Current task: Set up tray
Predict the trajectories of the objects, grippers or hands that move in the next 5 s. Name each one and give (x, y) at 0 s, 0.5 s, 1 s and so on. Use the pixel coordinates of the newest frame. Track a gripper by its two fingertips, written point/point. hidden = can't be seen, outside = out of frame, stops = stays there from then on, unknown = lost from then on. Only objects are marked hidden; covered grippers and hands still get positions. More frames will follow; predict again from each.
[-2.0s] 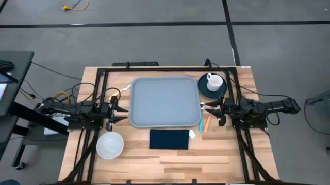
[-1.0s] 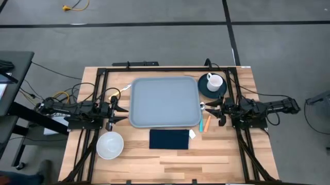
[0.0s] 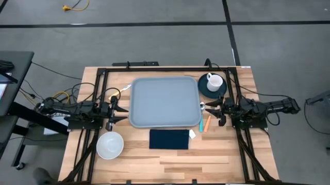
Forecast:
robot's left gripper: (129, 112)/(128, 117) (129, 112)/(128, 117) (129, 112)/(128, 117) (129, 112)/(128, 117) (129, 112)/(128, 117) (129, 113)/(128, 118) (126, 102)/(127, 107) (124, 101)/(124, 106) (132, 99)/(133, 104) (136, 101)/(137, 106) (136, 101)/(137, 106)
robot's right gripper: (205, 109)/(205, 105) (205, 109)/(205, 105) (205, 109)/(205, 105) (205, 109)/(205, 105) (205, 109)/(205, 105) (205, 109)/(205, 104) (213, 102)/(213, 96) (213, 90)/(216, 85) (215, 80)/(218, 76) (218, 82)/(220, 77) (216, 83)/(217, 80)

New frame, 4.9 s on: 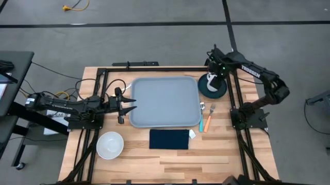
white mug: (214, 83) (214, 83) (214, 83) (214, 83) (214, 83) (214, 83) (214, 82) (209, 80) (201, 77) (176, 74) (164, 81)
robot's left gripper: (136, 101)/(137, 106) (136, 101)/(137, 106) (136, 101)/(137, 106) (136, 101)/(137, 106) (136, 101)/(137, 106) (136, 101)/(137, 106) (136, 101)/(137, 106) (136, 101)/(137, 106) (136, 100)/(137, 105) (130, 87)/(133, 92) (132, 92)/(134, 96)
robot's right gripper: (216, 82)/(218, 79) (212, 86)/(213, 82) (209, 85)/(211, 82) (209, 86)/(211, 82) (211, 88)/(212, 84) (212, 87)/(213, 84) (213, 87)/(214, 87) (213, 83)/(213, 83) (202, 82)/(202, 82) (175, 77)/(175, 77) (166, 85)/(166, 85)

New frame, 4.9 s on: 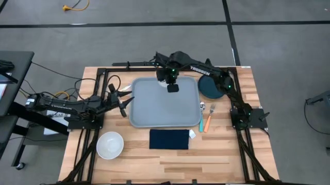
white mug: (164, 80) (160, 87) (158, 92) (156, 97) (154, 100) (151, 101) (146, 101) (140, 100) (138, 91) (142, 85) (142, 82)
robot's left gripper: (132, 92)/(135, 96) (134, 95)/(136, 99) (138, 97)/(140, 101) (142, 99)/(143, 104) (143, 98)/(144, 103) (143, 98)/(144, 100) (141, 94)/(142, 95) (138, 87)/(138, 87) (134, 80)/(134, 80) (137, 75)/(137, 75) (135, 74)/(135, 74)
robot's right gripper: (167, 83)/(167, 83) (165, 93)/(165, 93) (163, 106)/(163, 106) (162, 108)/(162, 108) (158, 109)/(158, 109) (157, 108)/(157, 108) (157, 105)/(156, 104) (165, 98)/(164, 95) (169, 92)/(169, 89) (170, 90)/(169, 87) (170, 93)/(169, 90)

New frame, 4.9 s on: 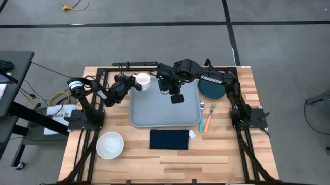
robot's left gripper: (136, 74)/(136, 74) (133, 74)/(133, 74) (133, 74)/(133, 74) (134, 74)/(134, 74) (134, 74)/(134, 74) (133, 74)/(136, 75) (133, 75)/(137, 76) (131, 76)/(134, 78) (135, 81)/(138, 84) (140, 94)/(141, 97) (142, 99)/(143, 103)
robot's right gripper: (170, 92)/(170, 90) (170, 93)/(169, 90) (170, 93)/(169, 90) (170, 93)/(169, 90) (170, 93)/(169, 90) (170, 93)/(169, 90) (170, 93)/(169, 90) (170, 93)/(170, 90) (173, 94)/(172, 92) (189, 102)/(188, 99) (202, 98)/(202, 96)

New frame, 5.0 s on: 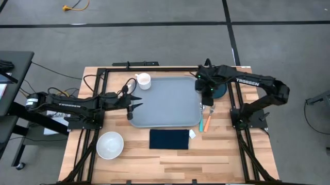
robot's left gripper: (142, 99)/(143, 103) (144, 109)/(144, 113) (146, 103)/(146, 107) (146, 100)/(147, 104) stops
robot's right gripper: (202, 98)/(202, 96) (209, 95)/(209, 93) (206, 95)/(207, 93) (206, 99)/(207, 97) (209, 101)/(210, 99) (208, 100)/(209, 98) (210, 102)/(211, 99) (210, 101)/(210, 98) (210, 101)/(210, 98) (209, 102)/(211, 97) (209, 104)/(210, 99)

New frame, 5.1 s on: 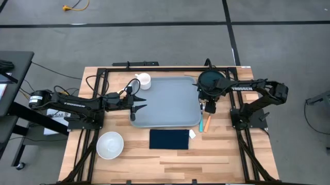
robot's right gripper: (209, 105)/(210, 100) (207, 100)/(208, 96) (210, 98)/(211, 94) (211, 97)/(212, 93) (212, 99)/(212, 95) (209, 95)/(210, 92) (209, 96)/(210, 92) (208, 95)/(209, 92) (210, 94)/(210, 93) (211, 93)/(211, 93) (206, 88)/(206, 88)

